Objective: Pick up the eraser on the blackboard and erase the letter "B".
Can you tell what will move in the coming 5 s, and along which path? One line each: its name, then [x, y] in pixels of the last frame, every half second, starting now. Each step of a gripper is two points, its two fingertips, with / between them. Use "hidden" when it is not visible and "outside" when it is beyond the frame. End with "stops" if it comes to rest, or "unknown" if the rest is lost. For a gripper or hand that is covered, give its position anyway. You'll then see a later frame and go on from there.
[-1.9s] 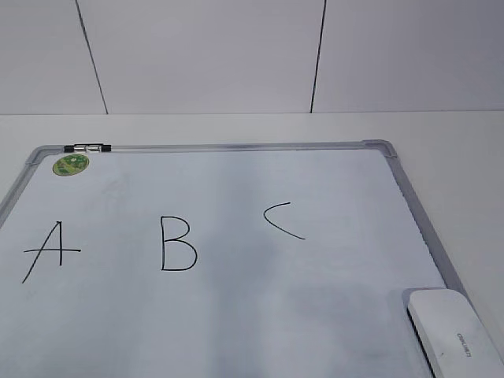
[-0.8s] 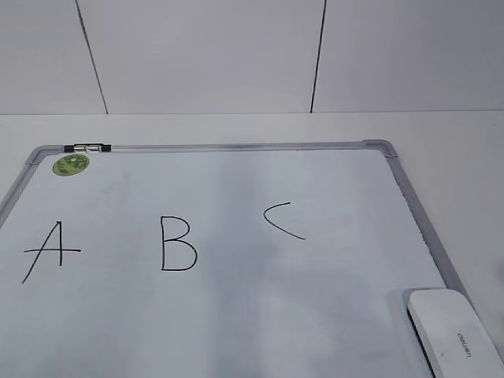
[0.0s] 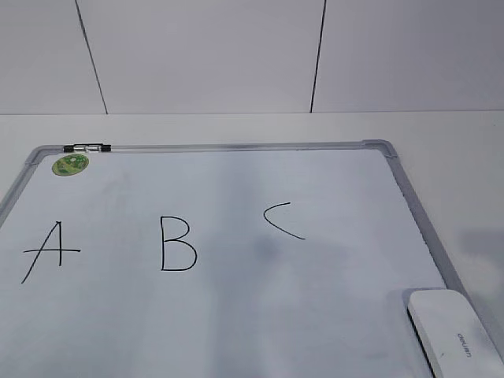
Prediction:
robot's left gripper: outside outside outside outside outside outside/[17, 224] [5, 226]/[24, 228] [13, 221]/[31, 223] [14, 222]/[30, 224] [14, 223]/[24, 224] [16, 223]/[19, 223]

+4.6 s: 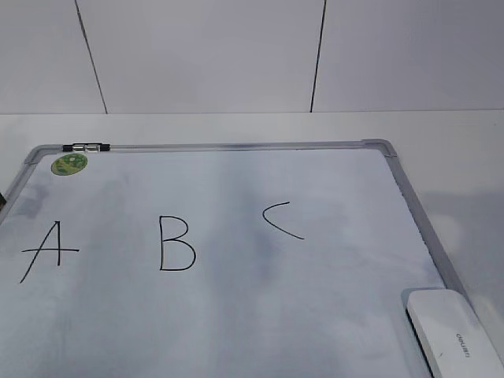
robot's right gripper: outside outside outside outside [483, 348]/outside [452, 338]/outside [430, 349]/[494, 343] [426, 355]/[488, 348] [428, 366]/[485, 359] [429, 373]/[484, 366] [431, 373]/[481, 366]

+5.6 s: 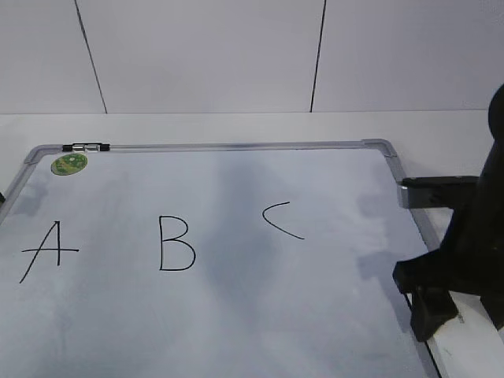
white eraser: [456, 327] [410, 267] [321, 223] [222, 214] [192, 245] [177, 263] [169, 268] [165, 265] [162, 252] [161, 229] [177, 215]
robot's right gripper: [425, 340]/[476, 333] [392, 262]/[438, 255] [291, 227]/[327, 206] [210, 225]/[235, 196] [185, 266]/[196, 230] [180, 280]/[187, 243] [162, 288]/[173, 250] [166, 288]/[176, 251] [163, 271]/[175, 235] [159, 245]/[177, 214] [179, 213]/[201, 190]

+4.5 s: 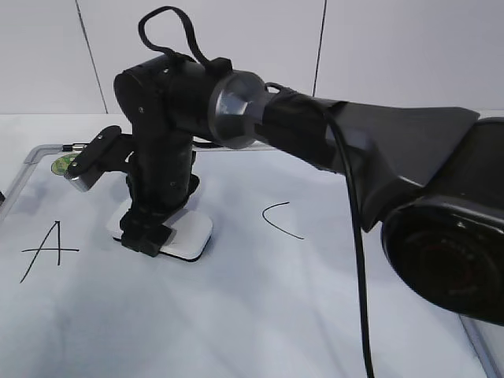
white eraser: [160, 229] [177, 216] [193, 202] [185, 207] [169, 229] [158, 259] [153, 269] [157, 267] [204, 222] [212, 212] [227, 177]
robot's right gripper: [159, 246]/[177, 215] [178, 214]/[200, 191] [185, 210]/[209, 189] [161, 225]/[186, 201] [149, 237]/[177, 213] [129, 277]/[161, 249] [134, 282]/[163, 249] [140, 283]/[169, 251] [191, 233]/[218, 211] [199, 218]/[226, 199] [205, 182]/[235, 165]

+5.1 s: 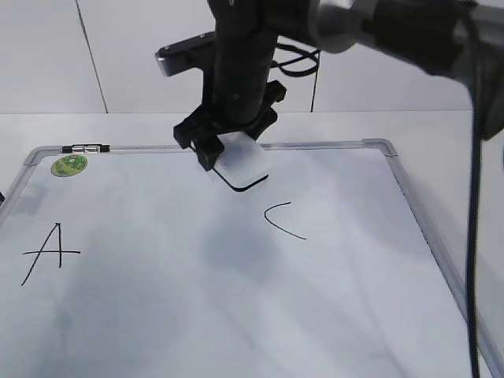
white eraser: [229, 157] [311, 136] [399, 172] [434, 201] [433, 209] [427, 212] [421, 214] [417, 217] [418, 219] stops
grey-framed whiteboard: [228, 271] [232, 273] [236, 276] [238, 277] [239, 278] stops
robot's left gripper: [21, 228]/[24, 228] [23, 231]/[26, 231] [23, 237]/[25, 237] [24, 238]/[26, 238] stops
robot's right gripper: [210, 163]/[241, 146] [284, 135]/[323, 123] [369, 175]/[412, 166] [407, 204]/[450, 197] [405, 213]/[446, 209] [391, 218]/[430, 215] [389, 223]/[428, 221] [395, 222]/[434, 219] [395, 222]/[435, 219] [397, 226]/[437, 222] [395, 228]/[444, 223]

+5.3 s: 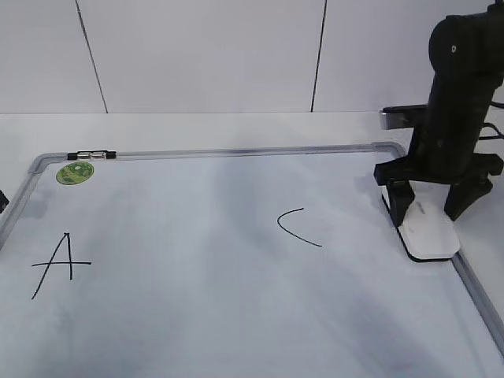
robot's left gripper: [27, 239]/[30, 239] [27, 239]/[30, 239] [26, 240]/[32, 239] [20, 211]/[35, 209] [7, 185]/[23, 183] outside outside outside stops
robot's right gripper: [399, 224]/[448, 219] [389, 192]/[435, 190] [386, 173]/[432, 172] [398, 136]/[447, 136] [445, 102]/[491, 103] outside outside outside stops

